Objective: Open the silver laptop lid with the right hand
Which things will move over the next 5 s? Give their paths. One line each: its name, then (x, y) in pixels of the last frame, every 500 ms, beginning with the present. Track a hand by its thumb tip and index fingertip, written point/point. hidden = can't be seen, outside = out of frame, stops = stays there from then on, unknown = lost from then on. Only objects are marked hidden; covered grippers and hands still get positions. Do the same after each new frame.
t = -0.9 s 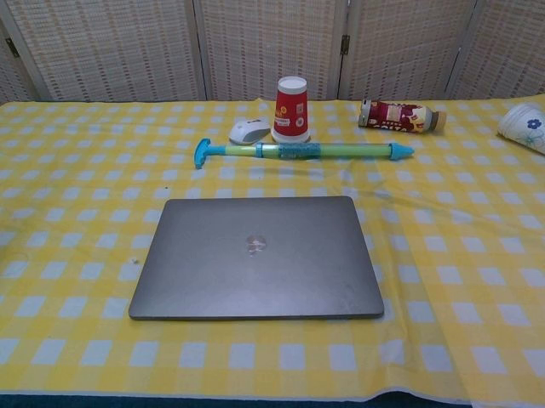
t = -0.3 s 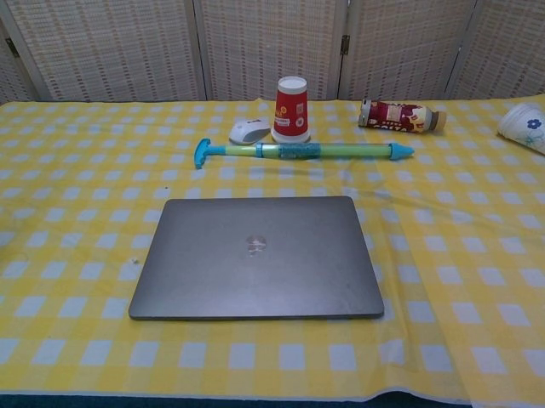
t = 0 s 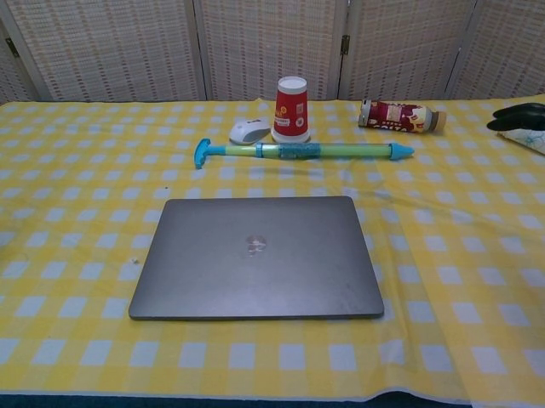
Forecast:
silver laptop: (257, 258) (257, 258) (257, 258) (257, 258) (258, 254) (260, 244) (263, 228) (259, 211) (256, 202) stops
left robot hand: outside outside outside outside outside outside outside (0, 204)/(5, 161) (26, 221)/(80, 188) (106, 246)/(162, 222) (131, 254)/(182, 234)
right robot hand: (543, 204)/(488, 126) (375, 280)/(324, 196) (264, 326)/(220, 240) (240, 327)/(202, 246) (241, 317)/(206, 239) (244, 298)/(211, 232) (245, 266)/(207, 214) (241, 216)/(205, 167) (237, 178)/(204, 131) (239, 173)/(206, 127) (241, 172)/(210, 126)

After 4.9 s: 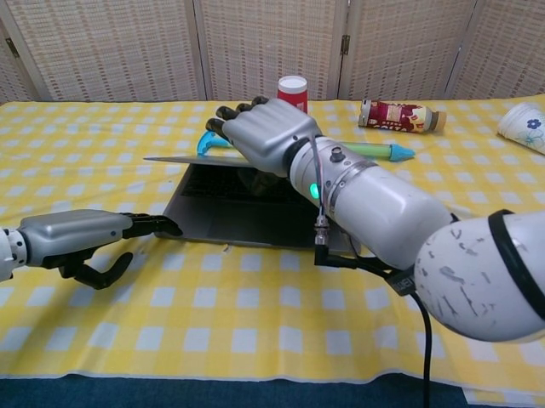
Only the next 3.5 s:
silver laptop: (258, 202) (260, 199) (263, 171) (265, 151) (265, 143) stops
left robot hand: (129, 254)/(181, 234) (136, 254)/(186, 236) (137, 254)/(187, 236) (135, 254)/(186, 236) (131, 254)/(182, 237) (121, 245)/(173, 226) (97, 218)/(151, 196) (45, 159)/(95, 131)
right robot hand: (238, 172)/(207, 127) (248, 172)/(217, 125) (276, 113)/(246, 72) (311, 71)/(286, 30) (337, 49)/(318, 11) (345, 39)/(334, 4) (371, 31)/(372, 0) (471, 24)/(481, 0)

